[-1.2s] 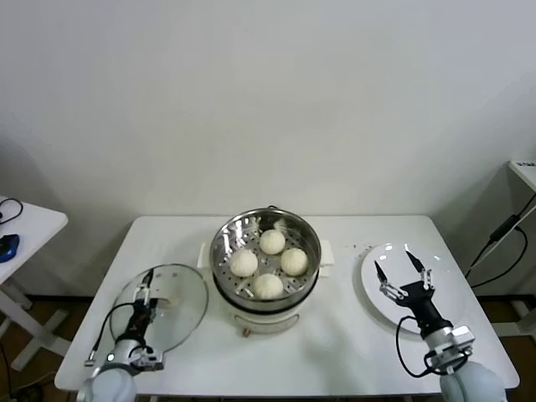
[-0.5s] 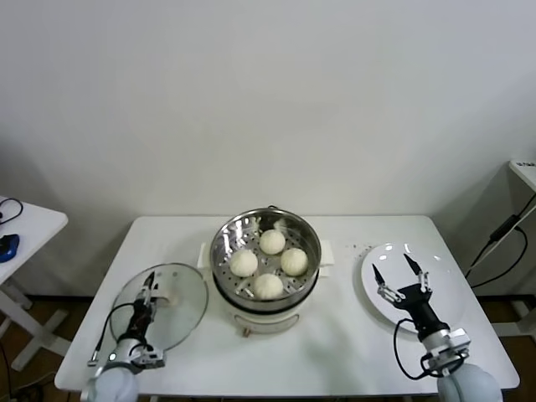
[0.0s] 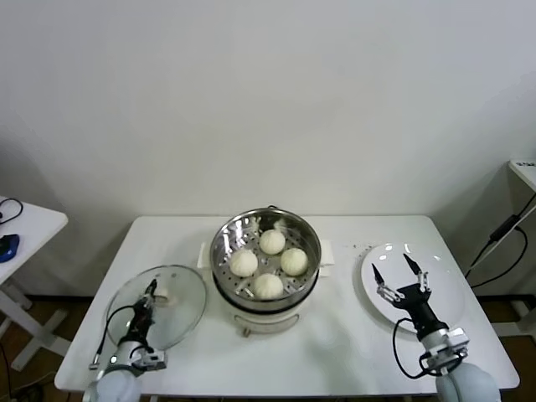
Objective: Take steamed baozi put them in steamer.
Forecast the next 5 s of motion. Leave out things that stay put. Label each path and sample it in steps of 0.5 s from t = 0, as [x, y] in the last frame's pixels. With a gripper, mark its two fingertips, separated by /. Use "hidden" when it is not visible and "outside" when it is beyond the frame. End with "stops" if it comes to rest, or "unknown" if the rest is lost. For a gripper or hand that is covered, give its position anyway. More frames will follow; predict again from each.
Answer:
glass lid with white handle: [157, 308] [141, 301] [121, 285] [147, 267] [199, 257] [239, 249] [272, 249] [269, 251] [267, 253] stops
robot's left gripper: [153, 281]/[154, 283] [136, 275]/[137, 277] [113, 258]/[114, 260] [130, 235]/[132, 237] [185, 225]/[186, 227] [228, 214]/[229, 216] [259, 214]/[259, 216] [261, 214]/[262, 216] [259, 218]/[260, 220] stops
robot's right gripper: [409, 256]/[376, 264] [409, 252]/[377, 260] [409, 244]/[378, 254] [406, 242]/[376, 252] [398, 248]/[369, 258] [399, 250]/[370, 260] [405, 251]/[376, 260] stops

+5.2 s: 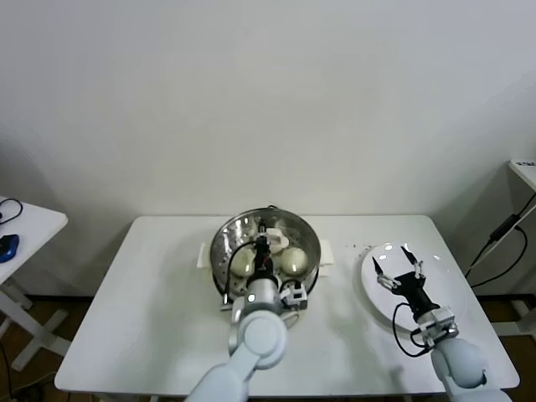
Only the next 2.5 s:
robot's left gripper: [259, 221]/[260, 224] [257, 219]/[258, 226] [252, 211]/[257, 232] [254, 215]/[261, 240] [244, 219]/[254, 246] [210, 223]/[231, 247]

